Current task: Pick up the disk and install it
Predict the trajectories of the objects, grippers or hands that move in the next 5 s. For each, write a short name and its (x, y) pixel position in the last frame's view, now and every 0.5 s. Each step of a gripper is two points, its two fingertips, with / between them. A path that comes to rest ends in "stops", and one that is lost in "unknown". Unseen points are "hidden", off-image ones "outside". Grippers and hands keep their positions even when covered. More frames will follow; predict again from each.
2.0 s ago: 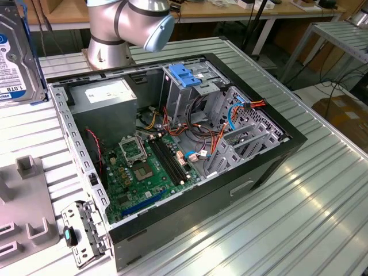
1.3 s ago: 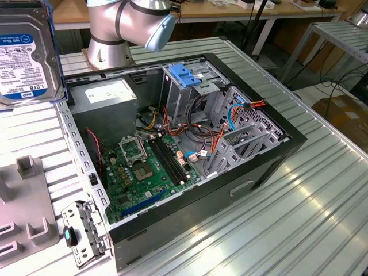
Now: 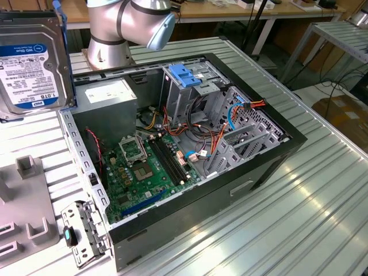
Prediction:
hard disk in blue caddy: (32, 70) (41, 69) (48, 69) (54, 69) (59, 70) (65, 71) (72, 73) (85, 73) (111, 69) (129, 67) (143, 66)
gripper: outside (1, 49)/(3, 62) (12, 49)/(15, 61) (22, 48)/(25, 61) (30, 48)/(34, 61) (34, 51)/(37, 63) (43, 54)/(47, 66) (62, 53)/(66, 65) (93, 51)/(99, 61) (111, 49)/(117, 60) (127, 48)/(134, 58)

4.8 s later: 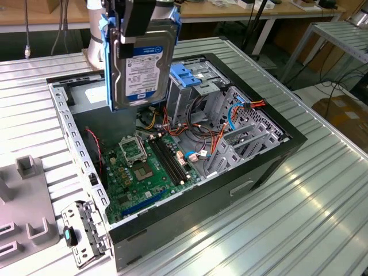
hard disk in blue caddy: (140, 66) (146, 65) (150, 65) (151, 66) (152, 66) (152, 67) (154, 69) (156, 70) (158, 74) (161, 77) (163, 80)
gripper: (121, 48)/(128, 59) (130, 48)/(137, 58) (132, 47)/(139, 57) (132, 47)/(139, 57) (132, 48)/(139, 58) (134, 50)/(141, 60) (135, 52)/(143, 62) (137, 54)/(144, 64) (139, 57)/(147, 68) (142, 60)/(150, 71) (144, 63)/(153, 75)

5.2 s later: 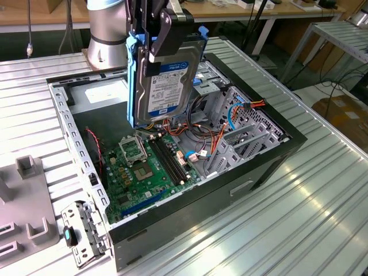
hard disk in blue caddy: (164, 82) (166, 84) (167, 85) (169, 87) (170, 89) (173, 90) (175, 92) (178, 93) (179, 93) stops
gripper: (146, 65)/(154, 77) (149, 69)/(158, 81) (150, 70)/(158, 82) (150, 70)/(158, 82) (150, 70)/(158, 82) (152, 72)/(160, 84) (155, 76)/(164, 89) (159, 76)/(168, 88) (160, 76)/(169, 88) stops

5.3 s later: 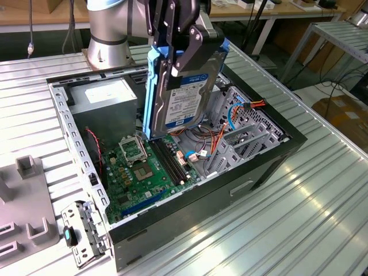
hard disk in blue caddy: (183, 94) (187, 93) (191, 92) (196, 91) (197, 90) (199, 92) (204, 97) (212, 98) (222, 99) (231, 103) (240, 104)
gripper: (166, 76)/(175, 88) (180, 73)/(189, 85) (181, 73)/(190, 85) (181, 73)/(190, 85) (181, 73)/(190, 85) (182, 75)/(192, 86) (187, 80)/(197, 92) (197, 81)/(207, 93) (208, 81)/(219, 92) (218, 88)/(229, 100) (230, 87)/(241, 99)

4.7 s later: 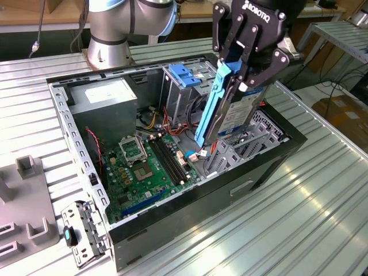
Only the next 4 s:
hard disk in blue caddy: (235, 105) (244, 104) (252, 104) (259, 103) (259, 103) (259, 103) (260, 103) (262, 104) (263, 104)
gripper: (223, 88)/(234, 100) (235, 87)/(246, 99) (245, 87)/(256, 98) (253, 87)/(264, 98) (253, 87)/(264, 98) (253, 87)/(264, 98) (253, 87)/(264, 98) (258, 87)/(270, 97) (257, 89)/(268, 99)

